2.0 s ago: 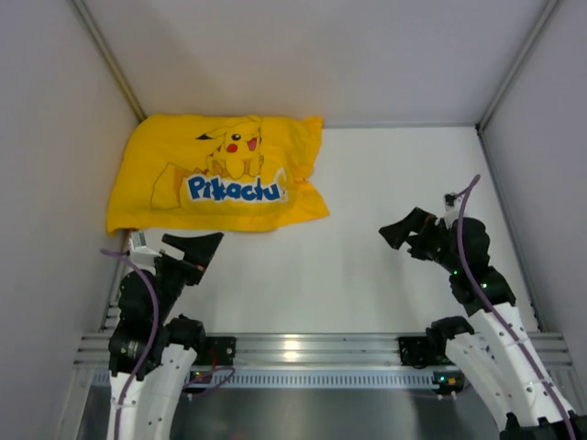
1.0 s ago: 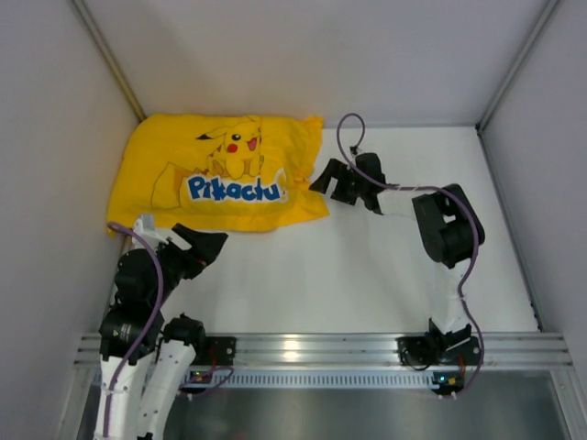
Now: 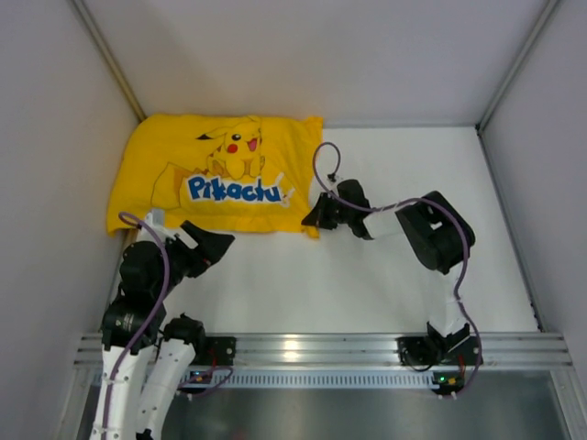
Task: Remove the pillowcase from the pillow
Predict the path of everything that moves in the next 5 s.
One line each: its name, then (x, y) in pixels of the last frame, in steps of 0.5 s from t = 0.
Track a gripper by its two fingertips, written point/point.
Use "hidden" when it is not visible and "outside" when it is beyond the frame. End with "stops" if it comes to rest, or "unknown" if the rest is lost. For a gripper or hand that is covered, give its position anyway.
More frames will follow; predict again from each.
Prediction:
yellow Pikachu pillowcase: (216, 174) (266, 196) (297, 216) (296, 218) (299, 218) (301, 216) (307, 261) (306, 263) (304, 258) (313, 243) (322, 210)
robot's left gripper: (213, 249)/(232, 236) (203, 249)/(224, 232) (196, 275)/(218, 251) (199, 274)/(218, 247) (219, 258)/(222, 254) (217, 229)/(217, 229) (184, 210)/(185, 210) (189, 226)/(189, 226) (188, 210)/(189, 210) (200, 181)/(200, 181) (189, 162)/(218, 141)
robot's right gripper: (302, 223)/(302, 223) (371, 220)/(372, 220) (400, 233)/(400, 233) (395, 234)/(396, 234) (393, 235)/(394, 235) (396, 227)/(397, 227) (433, 211)/(434, 210) (429, 222)/(429, 222) (423, 227)/(424, 226) (424, 174)/(425, 174) (395, 160)/(419, 175)

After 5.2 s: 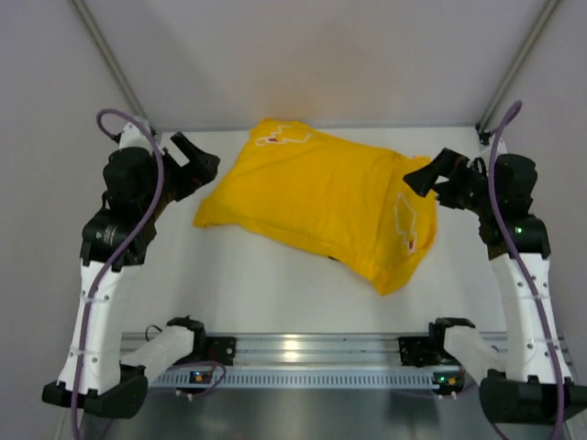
yellow Pikachu pillowcase: (326, 197) (326, 197) (312, 205) (292, 215) (294, 216) (294, 216) (286, 221) stops
robot's left gripper: (189, 176)/(218, 159) (247, 239)/(272, 234) (246, 243)/(269, 237) (247, 243)/(269, 237) (277, 232)/(305, 228) (282, 233)/(312, 230) (281, 231)/(312, 230) (283, 222)/(315, 227) (296, 212)/(327, 222) (292, 216)/(324, 225) (291, 216)/(323, 225)
robot's right gripper: (405, 176)/(432, 185) (398, 238)/(413, 247) (338, 263)/(351, 264) (333, 244)/(355, 241) (371, 213)/(391, 222) (367, 222)/(369, 223) (334, 277)/(334, 277) (337, 267)/(355, 270) (350, 248)/(369, 262) (343, 241)/(359, 256) (339, 249)/(346, 256)

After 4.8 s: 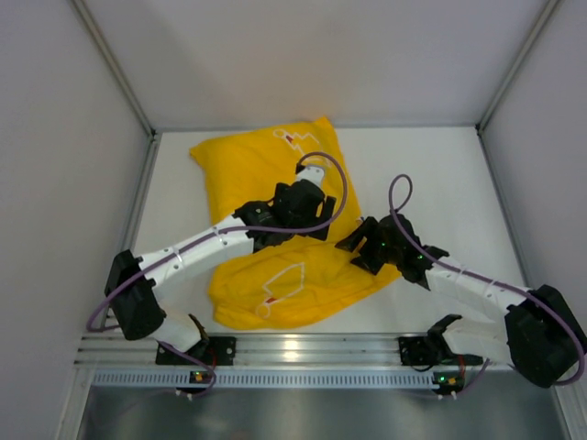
yellow Pikachu pillowcase: (283, 223) (283, 223) (283, 223) (283, 223) (283, 223) (282, 225) (288, 235) (290, 240) (290, 244) (286, 239) (281, 231)
white pillow with green band: hidden (283, 223) (283, 223) hidden (283, 223) (282, 225) (288, 235) (290, 240) (290, 244) (286, 239) (281, 231)
robot's left gripper: (292, 216)/(323, 225) (295, 217)/(326, 229) (305, 234)/(326, 248) (315, 237)/(315, 237) (316, 226)/(316, 226) (316, 225)/(316, 225) (315, 224)/(315, 224) (318, 227)/(318, 227) (317, 231)/(317, 231) (314, 224)/(314, 224) (303, 235)/(303, 235)
robot's right gripper: (337, 245)/(351, 260) (344, 258)/(344, 258) (350, 271)/(351, 271) (343, 260)/(361, 273) (334, 244)/(353, 259) (336, 248)/(349, 258) (348, 277)/(349, 278) (353, 289)/(357, 290) (355, 301)/(355, 302) (346, 296)/(347, 297) (349, 276)/(353, 277)

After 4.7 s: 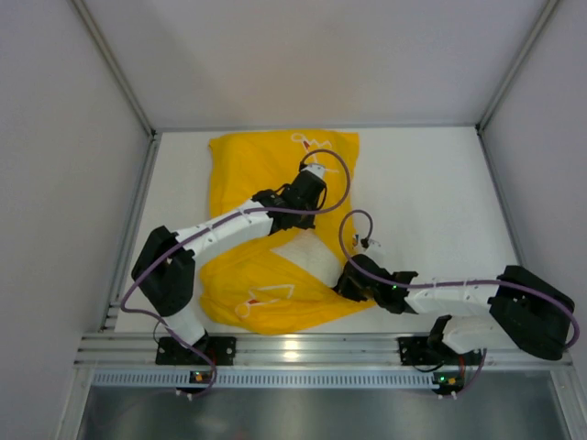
yellow Pikachu pillowcase: (280, 230) (281, 231) (283, 233) (283, 234) (284, 234) (285, 234) (286, 235) (280, 232) (272, 224) (275, 242) (277, 246)
robot's left gripper: (306, 220)/(306, 220) (291, 232)/(320, 241) (328, 250)/(346, 263) (308, 259)/(336, 275) (307, 258)/(336, 274) (323, 259)/(323, 259) (327, 254)/(328, 254) (313, 259)/(313, 259) (310, 252)/(310, 252) (327, 233)/(327, 233) (339, 223)/(339, 223)
robot's right gripper: (334, 286)/(337, 287) (354, 271)/(359, 273) (347, 277)/(351, 278) (350, 282)/(354, 284) (351, 282)/(355, 284) (347, 284)/(351, 286) (348, 284)/(349, 285) (336, 244)/(337, 244) (347, 207)/(359, 213) (365, 235)/(383, 239) (359, 255)/(374, 258)

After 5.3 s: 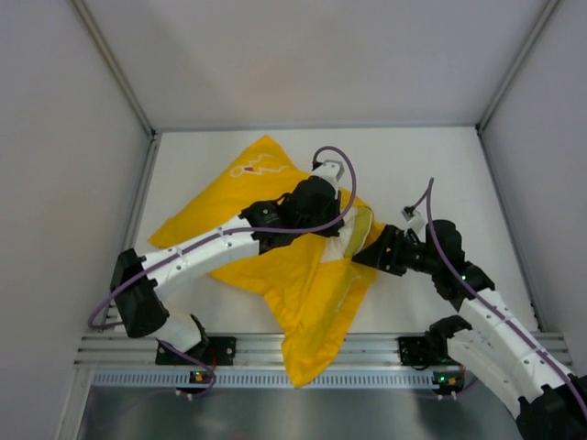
yellow Pikachu pillowcase: (277, 246) (277, 245) (279, 242) (278, 237) (274, 230) (273, 230) (273, 230) (274, 230) (275, 231) (275, 229) (280, 222)
white pillow with green band: (283, 236) (283, 236) (286, 233) (285, 228) (281, 222) (281, 222) (281, 222) (281, 222) (282, 223) (281, 220) (284, 210)
robot's left gripper: (341, 222)/(341, 222) (344, 222)/(344, 222) (343, 213)/(343, 213) (342, 206)/(342, 206) (338, 202)/(338, 202) (336, 204)/(336, 204) (336, 205)/(336, 205) (335, 205)/(335, 205) (337, 206)/(337, 206) (335, 204)/(335, 204) (328, 172)/(328, 172)
robot's right gripper: (353, 258)/(367, 262) (340, 248)/(355, 256) (342, 256)/(343, 256) (339, 264)/(344, 265) (333, 268)/(345, 271) (325, 253)/(346, 260) (331, 246)/(343, 250) (335, 250)/(335, 250) (339, 254)/(341, 255) (337, 259)/(337, 259) (343, 275)/(344, 275)

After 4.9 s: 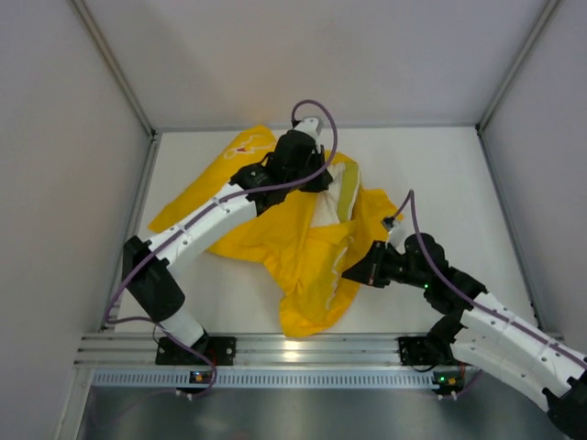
yellow Pikachu pillowcase: (281, 223) (277, 221) (274, 221) (273, 221) (273, 221) (274, 221) (274, 221) (282, 220) (293, 218) (298, 220) (300, 215)
white pillow with green band: (284, 210) (283, 210) (281, 212) (281, 212) (281, 212) (281, 212) (282, 212) (290, 211) (302, 209) (305, 212) (307, 208)
robot's left gripper: (330, 180)/(330, 180) (325, 181)/(325, 181) (323, 186)/(323, 186) (324, 186)/(324, 186) (325, 189)/(325, 189) (325, 188)/(325, 188) (325, 188)/(325, 188) (325, 184)/(326, 184) (342, 170)/(342, 170) (343, 166)/(343, 166) (339, 165)/(339, 165)
robot's right gripper: (343, 273)/(343, 273) (342, 246)/(364, 249) (336, 228)/(358, 239) (331, 224)/(352, 235) (330, 222)/(350, 233) (334, 249)/(345, 254) (328, 249)/(339, 255) (314, 282)/(315, 282) (302, 300)/(302, 300) (294, 315)/(294, 315) (311, 302)/(339, 301)

